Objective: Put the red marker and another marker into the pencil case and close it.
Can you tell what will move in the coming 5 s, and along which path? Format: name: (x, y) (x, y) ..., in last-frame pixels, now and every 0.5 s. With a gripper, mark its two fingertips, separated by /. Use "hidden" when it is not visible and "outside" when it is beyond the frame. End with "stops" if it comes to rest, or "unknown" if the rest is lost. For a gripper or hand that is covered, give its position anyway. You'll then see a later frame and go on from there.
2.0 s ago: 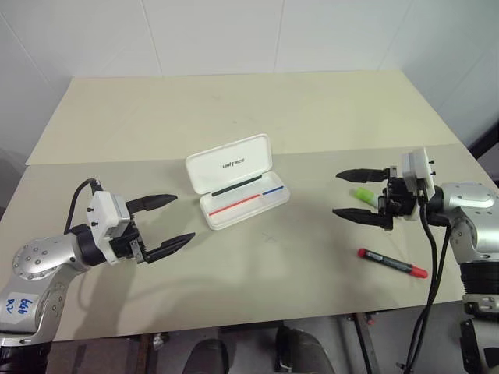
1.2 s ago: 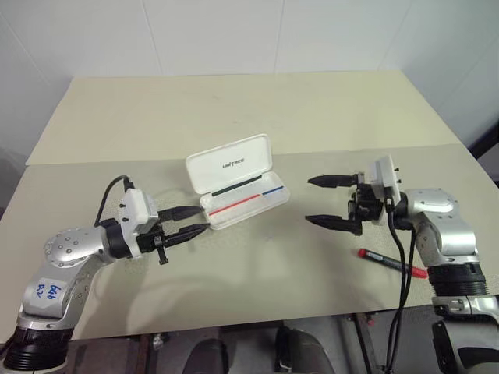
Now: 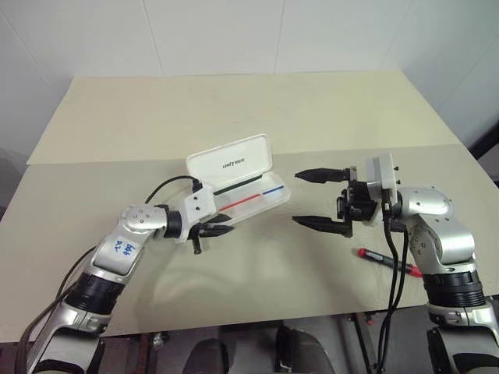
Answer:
white pencil case: (238, 182) (238, 182) (244, 182) (257, 194) (275, 213) (274, 210) (273, 207) (272, 202) (271, 199) stops
red and black marker: (392, 263) (393, 263) (397, 266) (398, 266) (398, 266) (397, 266) (397, 266) (397, 266) (396, 265) (396, 265) (385, 254)
left gripper: (232, 218)/(235, 228) (232, 218)/(235, 227) (234, 219)/(237, 225) (241, 230)/(243, 237) (249, 249)/(251, 256) (248, 242)/(253, 262) (246, 235)/(254, 268) (250, 226)/(259, 269) (252, 205)/(260, 250) (239, 218)/(238, 269) (236, 211)/(238, 259)
right gripper: (295, 175)/(292, 217) (298, 179)/(299, 222) (300, 180)/(303, 223) (302, 181)/(305, 224) (302, 183)/(306, 227) (304, 186)/(307, 227) (305, 188)/(307, 227) (337, 192)/(336, 228) (388, 234)/(376, 261) (402, 250)/(391, 278) (384, 249)/(378, 258)

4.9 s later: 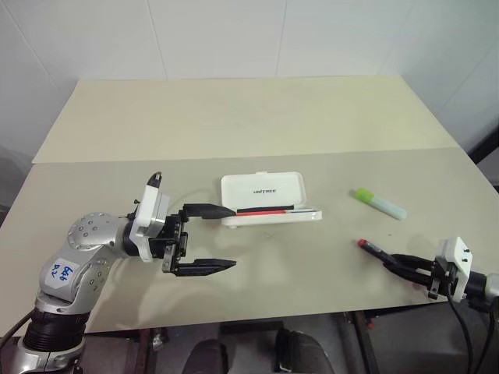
white pencil case: (267, 199) (269, 199) (267, 199) (264, 202) (265, 206) (267, 211) (268, 212) (270, 218) stops
red and black marker: (389, 260) (366, 229) (323, 185) (264, 197) (259, 220) (257, 227) (263, 223) stops
left gripper: (236, 213)/(237, 263) (235, 199)/(240, 242) (242, 198)/(250, 240) (212, 198)/(225, 236) (204, 201)/(219, 239) (205, 204)/(221, 242) (206, 202)/(222, 239) (207, 202)/(222, 239) (209, 201)/(224, 239) (210, 201)/(226, 239) (216, 183)/(232, 221)
right gripper: (389, 256)/(383, 264) (363, 224)/(359, 233) (317, 178)/(314, 191) (260, 190)/(259, 204) (259, 212)/(257, 225) (255, 220)/(255, 233) (259, 213)/(260, 229) (254, 204)/(260, 236) (250, 191)/(257, 229) (273, 169)/(276, 209) (341, 161)/(330, 188)

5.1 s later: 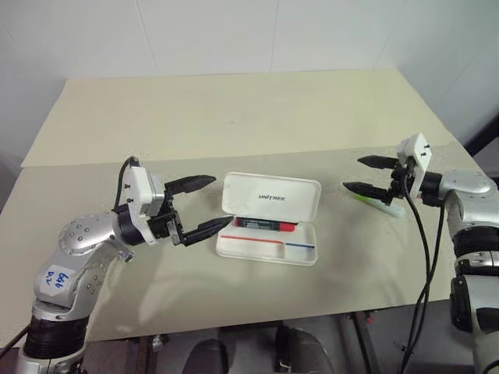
pale marker with green cap: (380, 203) (380, 203) (378, 203) (362, 181) (331, 132) (269, 206) (256, 243) (254, 245) stops
left gripper: (217, 178)/(234, 217) (201, 191)/(214, 233) (195, 194)/(207, 238) (190, 200)/(202, 242) (175, 212)/(186, 252) (171, 217)/(182, 258) (176, 214)/(186, 255) (177, 212)/(188, 252) (179, 210)/(190, 249) (172, 210)/(190, 243) (124, 224)/(165, 235)
right gripper: (357, 160)/(342, 184) (379, 188)/(363, 208) (382, 198)/(371, 206) (366, 175)/(355, 186) (335, 125)/(325, 139) (274, 199)/(268, 217) (256, 235)/(253, 252) (251, 234)/(250, 258) (246, 233)/(248, 265) (246, 210)/(257, 256) (281, 154)/(293, 202)

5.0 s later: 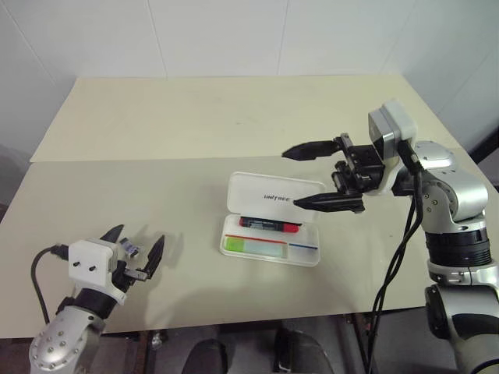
small blue and white eraser: (129, 248) (127, 248) (126, 249) (127, 249) (126, 240) (148, 189) (221, 203) (268, 222) (295, 239) (308, 247) (306, 253)
left gripper: (124, 224)/(165, 235) (99, 258)/(133, 247) (102, 255)/(136, 242) (110, 246)/(139, 237) (121, 237)/(130, 233) (145, 185)/(157, 184) (226, 197)/(232, 207) (272, 217)/(275, 229) (299, 234)/(303, 246) (312, 242)/(316, 254) (317, 241)/(318, 260)
right gripper: (281, 154)/(293, 202) (298, 158)/(305, 197) (305, 163)/(312, 200) (302, 165)/(311, 203) (304, 158)/(311, 198) (317, 156)/(320, 195) (354, 169)/(352, 207) (378, 183)/(370, 221) (389, 188)/(378, 227) (391, 194)/(379, 232) (388, 195)/(375, 233)

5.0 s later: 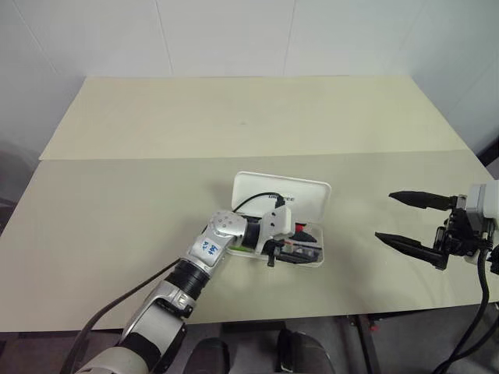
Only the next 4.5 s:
white pencil case: (278, 219) (276, 219) (276, 219) (278, 221) (281, 223) (280, 231) (279, 244) stops
left gripper: (317, 241)/(318, 260) (320, 231)/(320, 265) (257, 213)/(262, 239) (251, 202)/(256, 220) (246, 190)/(249, 200) (245, 187)/(246, 190) (257, 225)/(258, 228) (270, 244)/(271, 247) (268, 206)/(268, 208) (199, 197)/(212, 224)
right gripper: (388, 195)/(375, 233) (380, 184)/(366, 222) (349, 196)/(344, 234) (349, 198)/(345, 234) (349, 199)/(346, 234) (350, 199)/(346, 235) (350, 201)/(346, 236) (352, 200)/(345, 237) (346, 195)/(338, 231) (346, 185)/(341, 222)

